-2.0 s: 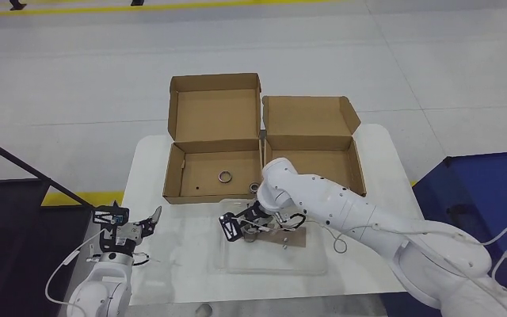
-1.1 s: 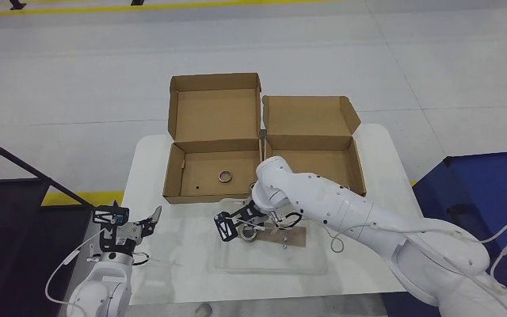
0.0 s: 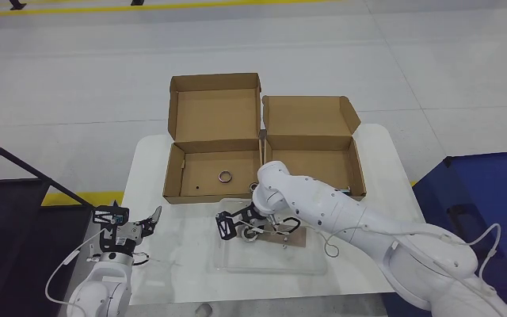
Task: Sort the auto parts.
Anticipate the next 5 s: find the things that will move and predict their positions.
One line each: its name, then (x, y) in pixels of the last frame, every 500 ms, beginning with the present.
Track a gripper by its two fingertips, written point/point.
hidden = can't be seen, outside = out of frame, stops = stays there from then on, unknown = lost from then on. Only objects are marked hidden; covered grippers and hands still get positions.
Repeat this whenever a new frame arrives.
silver shaft collar: (250, 234) (246, 234) (253, 236) (257, 242) (256, 243) (256, 243) (256, 243) (256, 243) (256, 242) (251, 239) (243, 234)
right gripper: (242, 229)/(250, 234) (240, 228)/(247, 233) (246, 231)/(253, 236) (250, 237)/(258, 241) (250, 237)/(257, 242) (250, 237)/(257, 242) (250, 237)/(257, 242) (250, 238)/(257, 243) (250, 238)/(256, 242) (245, 234)/(250, 239) (238, 228)/(242, 234)

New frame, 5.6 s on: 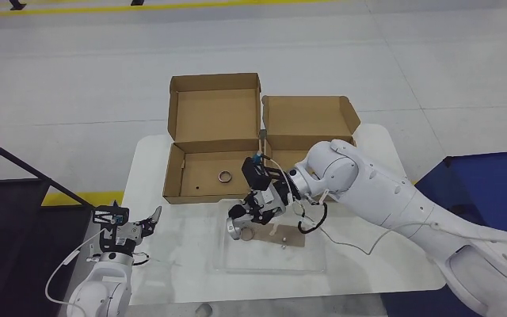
silver shaft collar: (233, 229) (224, 240) (211, 266) (211, 284) (225, 278) (238, 270) (247, 256) (256, 243) (269, 270) (269, 285) (303, 267)
right gripper: (229, 220)/(233, 228) (219, 230)/(223, 239) (203, 254)/(209, 263) (199, 271)/(209, 281) (210, 267)/(222, 276) (220, 260)/(234, 268) (226, 245)/(241, 255) (232, 230)/(249, 241) (242, 251)/(262, 270) (248, 259)/(265, 278) (278, 258)/(296, 261)

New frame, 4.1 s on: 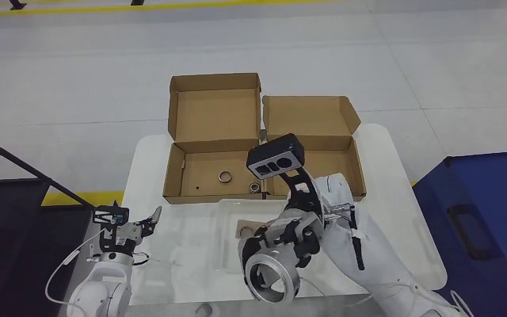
silver shaft collar: (272, 277) (269, 286) (321, 256) (326, 211) (279, 220) (288, 224) (266, 256) (241, 253) (241, 204) (248, 207) (264, 267)
right gripper: (244, 257)/(265, 277) (249, 260)/(265, 279) (292, 257)/(311, 252) (295, 236)/(314, 215) (261, 252)/(273, 228) (266, 254)/(280, 231) (238, 258)/(256, 259) (222, 235)/(233, 253) (237, 182)/(238, 202) (245, 179)/(245, 201) (253, 229)/(260, 258)

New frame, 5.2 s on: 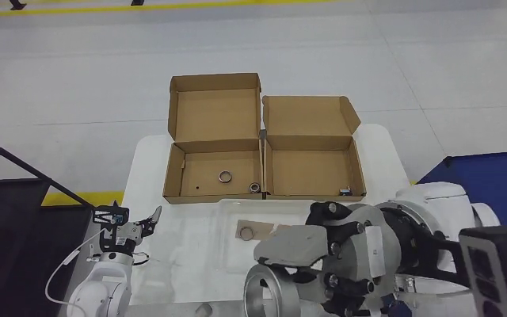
silver shaft collar: (271, 296) (259, 233) (246, 170) (237, 138) (225, 133) (225, 147) (227, 161) (230, 168) (226, 174) (213, 176) (208, 177)
right gripper: (257, 254)/(268, 288) (249, 208)/(257, 229) (242, 161)/(247, 170) (235, 132)/(237, 139) (225, 126)/(225, 132) (224, 141)/(225, 147) (225, 154)/(228, 161) (228, 161)/(231, 168) (226, 164)/(226, 170) (217, 159)/(212, 166) (211, 166)/(202, 174)

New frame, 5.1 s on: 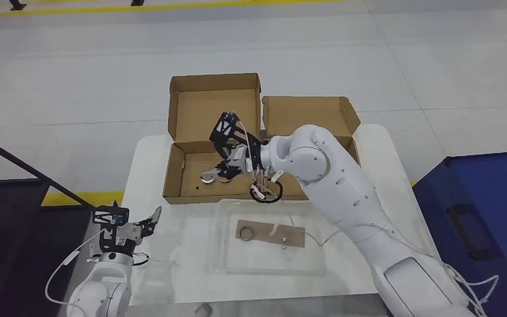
dark metal bearing ring: (246, 234) (246, 234) (246, 234) (246, 234) (246, 234) (246, 234) (246, 234) hidden hidden (240, 243) (244, 237)
right gripper: (210, 169)/(200, 177) (200, 185)/(208, 195) (227, 221)/(237, 233) (245, 226)/(253, 237) (243, 227)/(251, 236) (242, 228)/(248, 236) (241, 230)/(246, 236) (240, 231)/(245, 237) (238, 233)/(242, 238) (237, 236)/(241, 240) (242, 230)/(245, 236)

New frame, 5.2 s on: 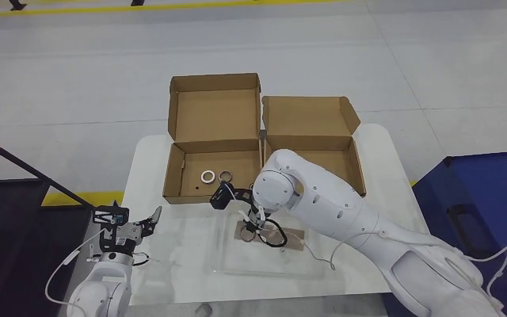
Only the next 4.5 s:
dark metal bearing ring: (247, 234) (235, 247) (233, 248) (230, 245) (239, 245) (243, 247) (224, 255) (205, 263) (204, 247) (204, 290)
right gripper: (245, 227)/(248, 232) (231, 239)/(236, 245) (227, 241)/(234, 246) (223, 237)/(230, 244) (228, 236)/(238, 246) (228, 239)/(241, 250) (214, 260)/(222, 259) (199, 280)/(203, 268) (193, 276)/(199, 257) (203, 311)/(202, 295)

